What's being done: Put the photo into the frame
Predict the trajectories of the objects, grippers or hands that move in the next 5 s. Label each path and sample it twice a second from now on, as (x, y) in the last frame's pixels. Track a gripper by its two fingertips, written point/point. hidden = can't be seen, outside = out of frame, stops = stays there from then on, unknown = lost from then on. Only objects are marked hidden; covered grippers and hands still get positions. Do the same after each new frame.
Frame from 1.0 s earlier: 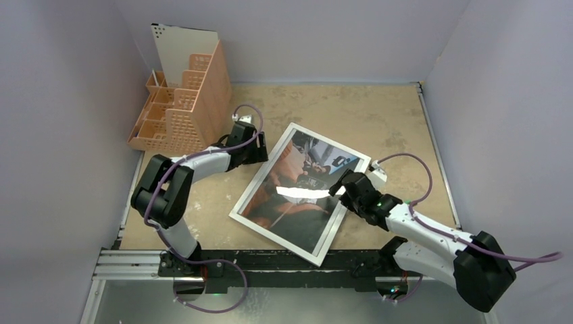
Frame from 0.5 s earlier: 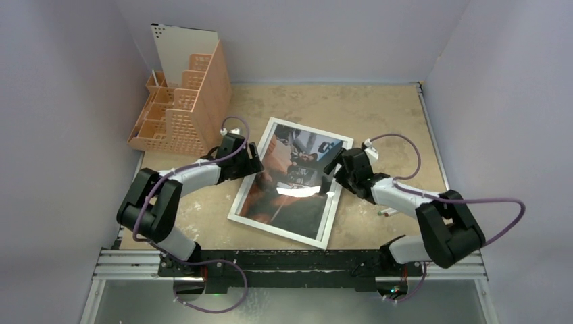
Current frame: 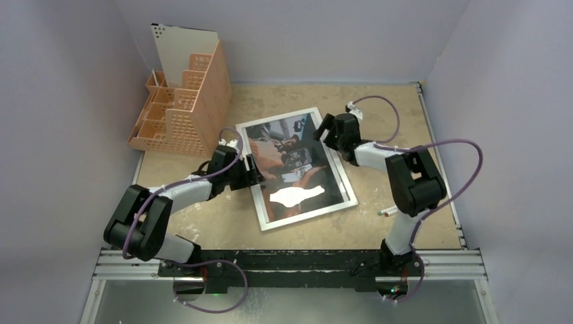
robot's left gripper: (251, 184)/(265, 180) (249, 197)/(266, 195) (253, 151)/(273, 149) (261, 107)/(280, 107) (253, 121)/(273, 120) (249, 130)/(268, 129) (245, 148)/(263, 144) (243, 169)/(263, 165) (234, 171)/(256, 167) (223, 156)/(247, 152) (175, 135)/(204, 128)
robot's right gripper: (314, 134)/(332, 143) (314, 115)/(333, 121) (341, 134)/(360, 147) (349, 167)/(368, 182) (336, 189)/(351, 204) (333, 176)/(347, 192) (349, 154)/(362, 170) (349, 142)/(361, 156) (354, 131)/(368, 146) (379, 127)/(396, 143) (432, 127)/(451, 150)

